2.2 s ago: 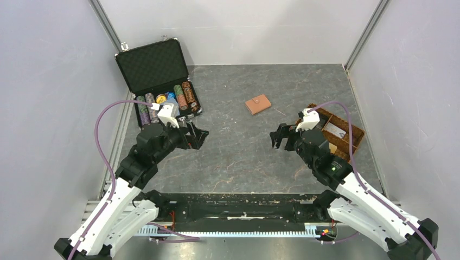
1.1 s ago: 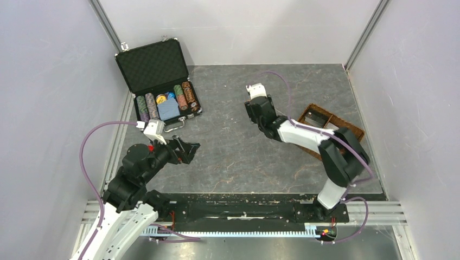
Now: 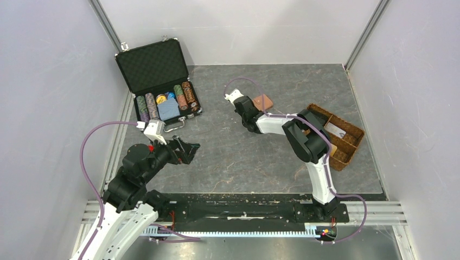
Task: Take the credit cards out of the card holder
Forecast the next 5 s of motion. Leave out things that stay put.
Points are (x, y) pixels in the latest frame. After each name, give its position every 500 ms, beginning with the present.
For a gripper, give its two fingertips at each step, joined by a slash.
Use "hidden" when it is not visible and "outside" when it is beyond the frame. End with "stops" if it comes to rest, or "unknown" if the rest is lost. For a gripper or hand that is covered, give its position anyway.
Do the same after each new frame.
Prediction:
brown leather card holder: (261, 103) (252, 132) (245, 153) (244, 155) stops
robot's left gripper: (182, 141)/(198, 143) (182, 141)/(198, 143) (182, 143)/(199, 144) (185, 144)/(202, 145) (210, 152)/(222, 151) (227, 155)/(237, 154) (239, 164)/(243, 164) (236, 155)/(244, 155) (237, 159)/(242, 159) (234, 162)/(240, 162) (234, 153)/(241, 154)
robot's right gripper: (255, 109)/(255, 109) (251, 127)/(251, 127) (238, 163)/(240, 161) (248, 156)/(254, 154) (255, 157)/(262, 157) (255, 160)/(263, 160) (257, 161)/(265, 162) (254, 163)/(262, 164) (250, 160)/(258, 161) (254, 162)/(254, 162) (254, 160)/(260, 160)

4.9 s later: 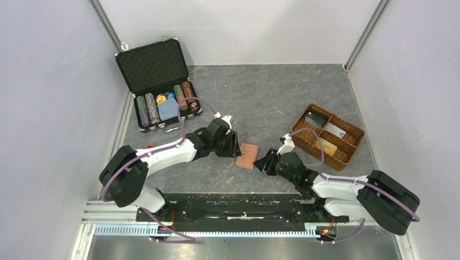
brown leather card holder: (247, 156) (247, 156) (247, 157) (247, 159) (246, 162) (246, 162) (247, 163) stops
robot's left gripper: (233, 154)/(241, 154) (236, 158)/(239, 158) (237, 159)/(240, 159) (235, 159)/(240, 160) (241, 155)/(249, 156) (240, 160)/(248, 161) (244, 160)/(245, 160) (241, 161)/(241, 161) (236, 165)/(236, 165) stops
robot's right gripper: (254, 162)/(258, 163) (252, 157)/(260, 158) (251, 158)/(256, 159) (254, 159)/(254, 159) (252, 163)/(252, 164) (252, 163)/(252, 163) (254, 164)/(254, 164) (257, 164)/(257, 164) (256, 160)/(266, 159) (243, 165)/(259, 161) (240, 169)/(258, 163)

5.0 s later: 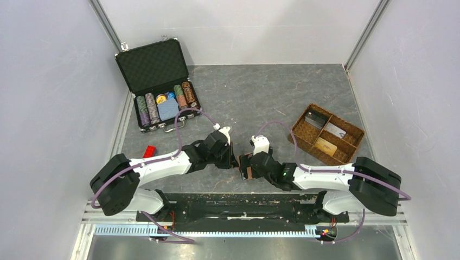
robot's left gripper: (238, 164)/(238, 164) (236, 166)/(236, 166) (234, 166)/(234, 166) (232, 168)/(232, 168) (227, 168)/(227, 168) (227, 168)/(227, 168) (232, 167)/(232, 167) stops
robot's right gripper: (240, 169)/(258, 163) (240, 173)/(259, 166) (243, 172)/(261, 164) (247, 165)/(264, 159) (265, 162)/(279, 159) (266, 161)/(275, 159) (241, 161)/(247, 158) (238, 166)/(248, 161) (239, 175)/(254, 164) (239, 174)/(251, 164) (244, 166)/(254, 160)

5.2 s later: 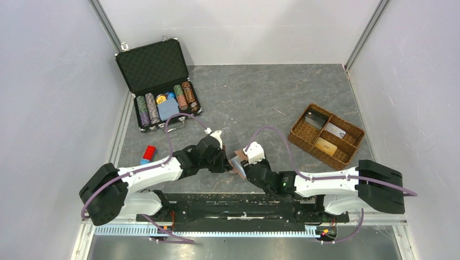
robot's left gripper: (231, 168)/(231, 168) (225, 170)/(225, 170) (219, 165)/(222, 165) (229, 164)/(232, 164) (242, 168)/(244, 168) (247, 166)/(249, 165) (247, 166)/(248, 165) (246, 165)/(248, 165) (235, 163)/(237, 163) (229, 168)/(230, 168) (232, 168)/(232, 168)
robot's right gripper: (246, 165)/(255, 160) (257, 159)/(257, 159) (255, 167)/(255, 167) (257, 169)/(257, 169) (256, 169)/(260, 169) (249, 169)/(253, 167) (244, 168)/(250, 165) (245, 166)/(249, 163) (254, 175)/(257, 173) stops

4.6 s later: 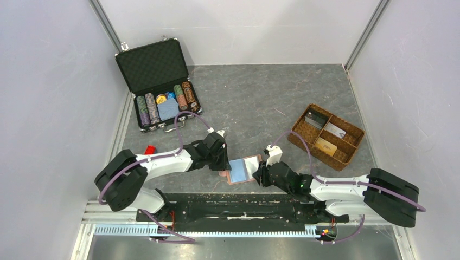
robot's right gripper: (253, 174)/(257, 173) (248, 175)/(255, 172) (241, 176)/(255, 170) (238, 176)/(254, 169) (243, 174)/(253, 169) (248, 172)/(253, 171) (249, 173)/(256, 172) (252, 172)/(258, 171) (252, 172)/(258, 171) (243, 171)/(255, 168) (240, 173)/(253, 167)

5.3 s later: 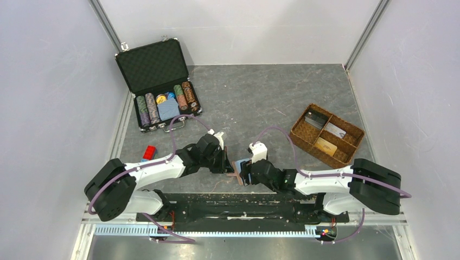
robot's left gripper: (233, 171)/(233, 171) (233, 171)/(233, 171) (233, 171)/(233, 171) (232, 171)/(232, 171) (229, 173)/(229, 173) (222, 169)/(224, 169) (232, 162)/(237, 162) (238, 163)/(243, 163) stops
robot's right gripper: (241, 173)/(253, 168) (243, 171)/(254, 166) (244, 168)/(254, 165) (250, 166)/(256, 163) (256, 166)/(262, 164) (257, 165)/(263, 163) (254, 162)/(259, 161) (256, 168)/(259, 168) stops

